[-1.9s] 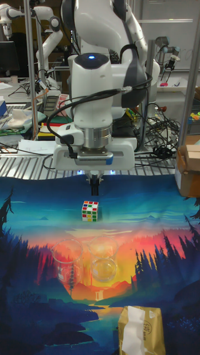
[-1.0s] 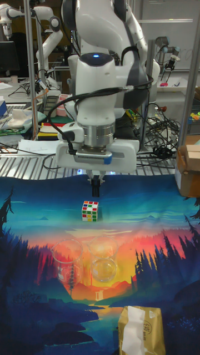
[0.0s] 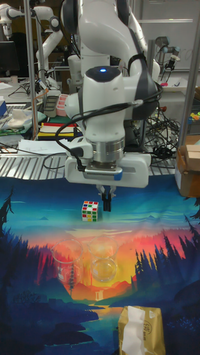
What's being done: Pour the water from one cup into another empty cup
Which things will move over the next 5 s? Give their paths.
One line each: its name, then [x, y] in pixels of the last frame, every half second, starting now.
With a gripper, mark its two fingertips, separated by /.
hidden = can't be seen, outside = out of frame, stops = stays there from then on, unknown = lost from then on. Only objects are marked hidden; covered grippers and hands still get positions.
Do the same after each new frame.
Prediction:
robot gripper: [105, 211]/[109, 211] [107, 210]/[110, 210] [108, 209]/[112, 209] [109, 209]/[113, 209] [109, 208]/[113, 208] [110, 209]/[114, 210] [111, 211]/[114, 211] [112, 216]/[116, 217] [116, 227]/[120, 228] [118, 236]/[122, 237] [118, 240]/[124, 241]

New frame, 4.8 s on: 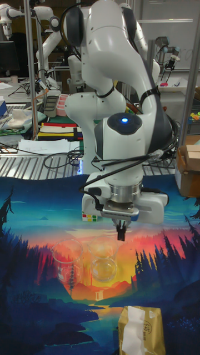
robot gripper: [119, 240]/[123, 241] [116, 241]/[125, 242] [114, 241]/[126, 243] [111, 242]/[128, 245] [108, 243]/[130, 246] [105, 243]/[132, 247] [103, 244]/[133, 248] [103, 245]/[133, 249] [104, 246]/[131, 250] [106, 248]/[130, 251] [108, 249]/[128, 252]

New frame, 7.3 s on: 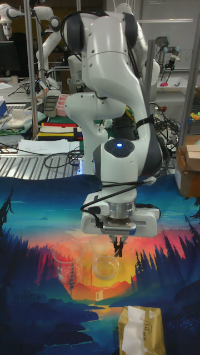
glass beaker with water: [105, 256] [105, 250] [105, 243] [106, 238] [106, 232] [106, 231] [105, 231] [105, 232] [104, 232] [103, 232] [102, 231]
robot gripper: [117, 256]/[120, 257] [116, 250]/[120, 251] [116, 242]/[120, 243] [117, 237]/[121, 238] [118, 233]/[122, 233] [118, 231]/[122, 231] [117, 231]/[121, 232] [117, 232]/[121, 233] [116, 232]/[120, 233] [115, 231]/[119, 232] [114, 231]/[118, 231]

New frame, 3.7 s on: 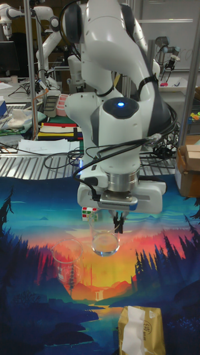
glass beaker with water: [104, 233] [104, 232] [103, 231] [101, 231] [99, 231] [99, 232] [99, 233] [98, 235] [97, 237] [97, 238] [98, 238]
robot gripper: [117, 232]/[121, 233] [116, 232]/[120, 232] [115, 231]/[119, 231] [113, 230]/[117, 230] [111, 230]/[115, 230] [111, 230]/[115, 230] [111, 231]/[115, 230] [109, 232]/[113, 231] [108, 233]/[112, 232] stops

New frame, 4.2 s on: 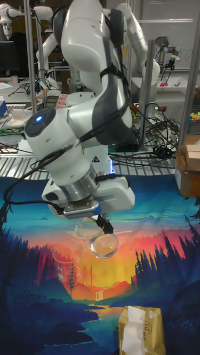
glass beaker with water: [97, 237] [98, 238] [98, 238] [99, 239] [97, 242] [97, 243] [97, 244] [97, 244] stops
robot gripper: [107, 233]/[111, 232] [108, 233]/[111, 232] [108, 234]/[111, 232] [108, 234]/[112, 232] [106, 237]/[109, 235] [105, 238]/[108, 236] [105, 238]/[108, 236] [104, 238]/[107, 236] [104, 238]/[106, 236] [103, 238]/[105, 235] [102, 237]/[104, 235]

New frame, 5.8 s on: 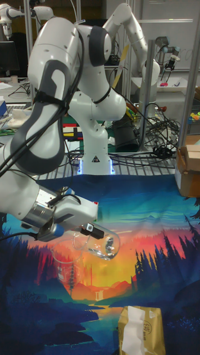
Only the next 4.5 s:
glass beaker with water: [97, 241] [97, 240] [98, 238] [98, 237] [99, 237] [99, 236] [99, 235] [98, 235] stops
robot gripper: [101, 237]/[103, 235] [101, 236]/[103, 233] [101, 234]/[103, 232] [101, 233]/[102, 231] [101, 232]/[102, 230] [100, 232]/[101, 230] [100, 232]/[101, 230] [99, 232]/[100, 230] [98, 232]/[99, 230] [97, 233]/[98, 231]

